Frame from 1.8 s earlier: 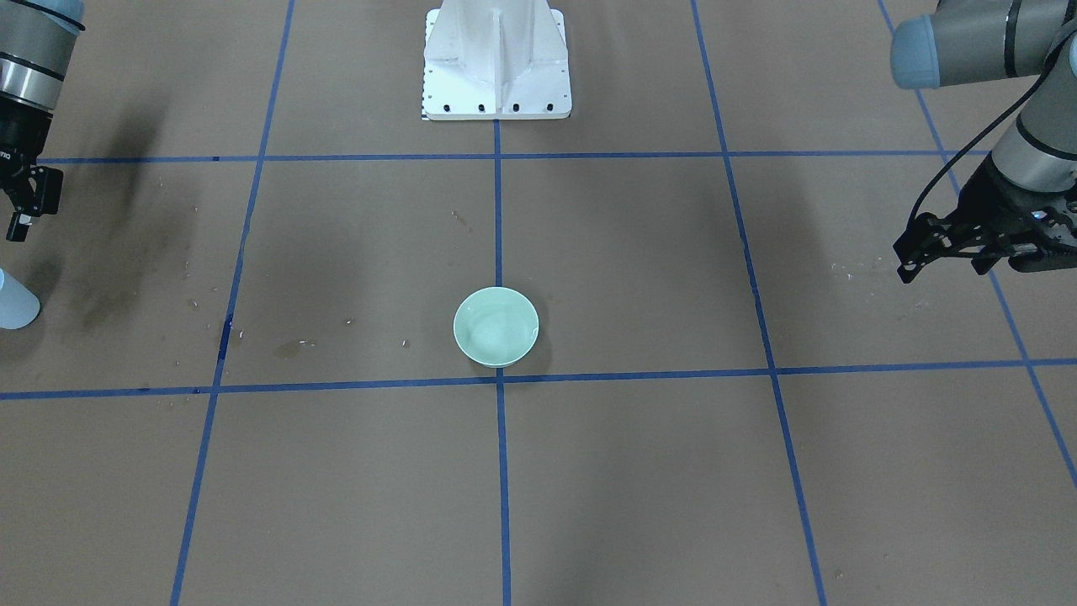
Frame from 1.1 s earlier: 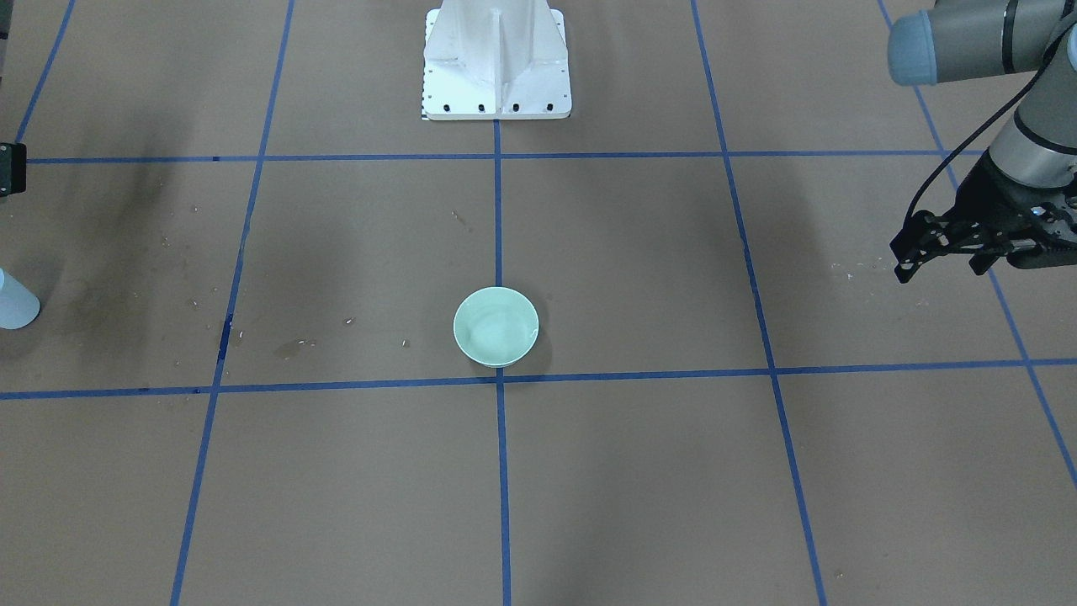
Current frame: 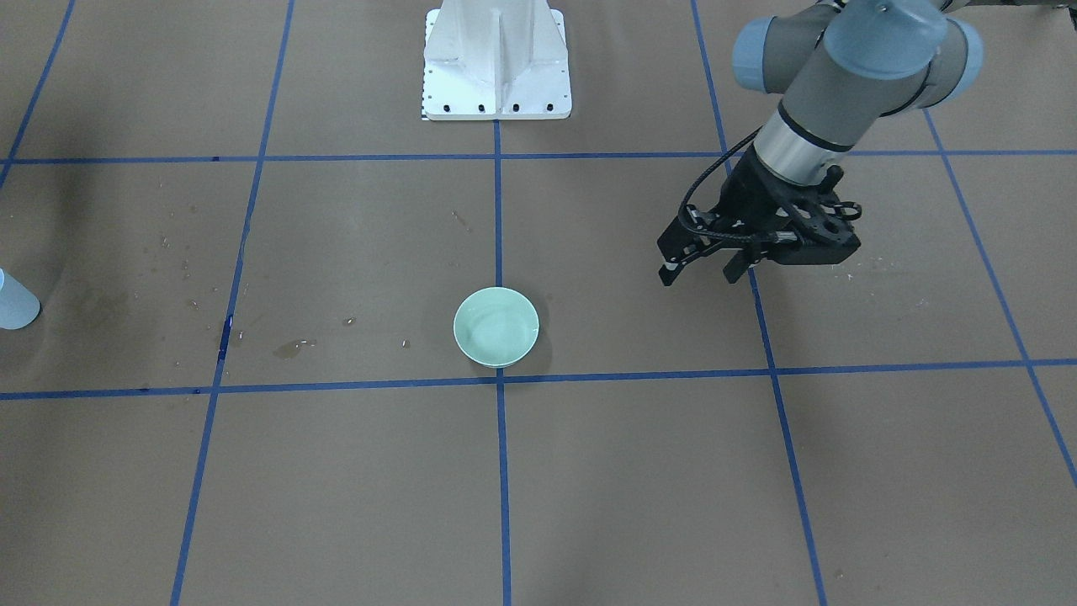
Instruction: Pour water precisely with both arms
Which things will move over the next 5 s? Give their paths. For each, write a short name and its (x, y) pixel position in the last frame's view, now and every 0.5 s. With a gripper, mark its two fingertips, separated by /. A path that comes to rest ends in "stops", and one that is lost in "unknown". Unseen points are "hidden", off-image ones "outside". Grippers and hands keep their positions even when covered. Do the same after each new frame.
mint green bowl: (496, 327) (496, 327) (496, 327) (496, 327) (496, 327) (496, 327) (496, 327) (499, 325) (506, 322) (512, 319) (567, 312)
robot's left gripper: (724, 279)/(664, 280) (615, 285)/(560, 285) (567, 291)/(513, 295) (564, 306)/(512, 313) (566, 323)/(521, 330) (552, 320)/(517, 326) (543, 320)/(516, 324) (541, 322)/(520, 325) (531, 323)/(530, 323) (544, 321)/(543, 321) (596, 305)/(595, 306)

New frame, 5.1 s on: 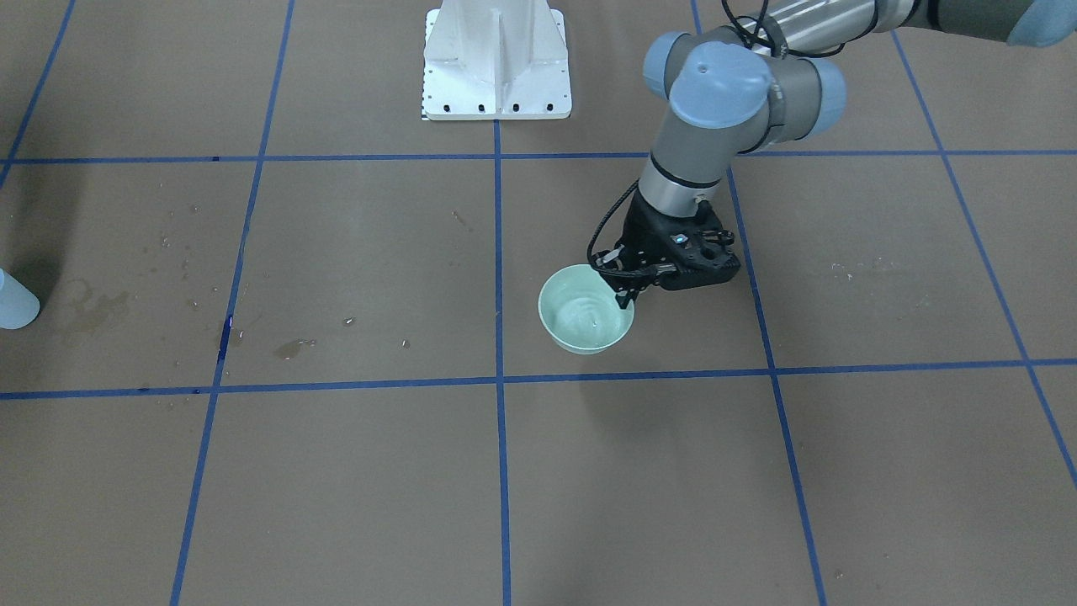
mint green bowl: (586, 310) (698, 302) (809, 294) (844, 284) (858, 273) (846, 264) (830, 257) (821, 255) stops
robot's left gripper: (619, 304)/(618, 305) (753, 300)/(752, 300) (852, 294)/(851, 294) (895, 278)/(894, 278) (890, 272)/(889, 272) (878, 262)/(877, 262) (857, 257)/(856, 257) (848, 254)/(844, 254) (869, 250)/(830, 250) (936, 263)/(885, 262) (1075, 270)/(1009, 266)

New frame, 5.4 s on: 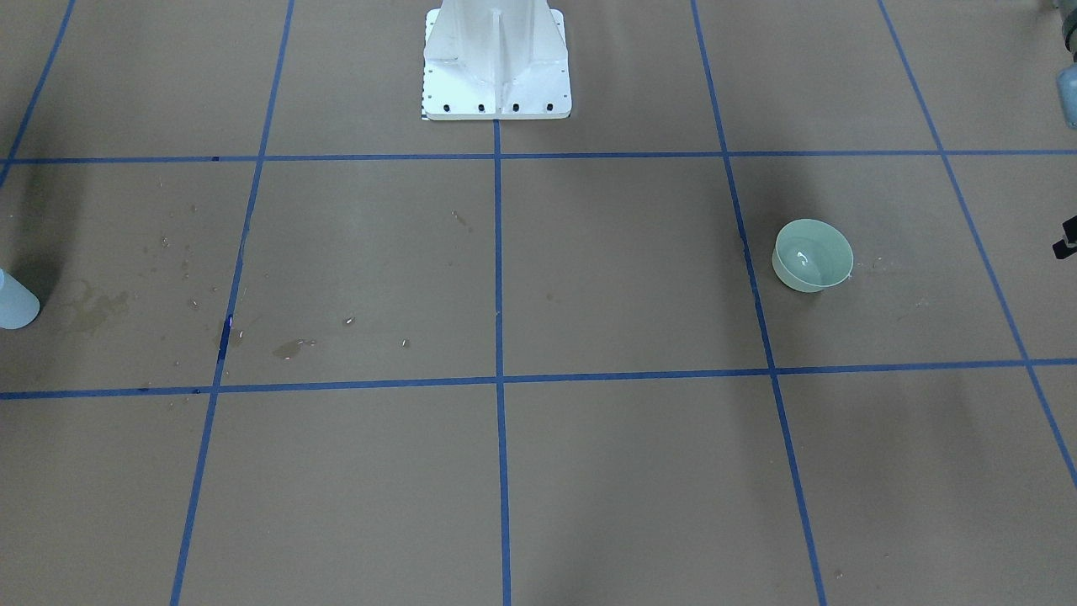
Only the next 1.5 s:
robot's left gripper: outside/(1058, 253) outside outside outside

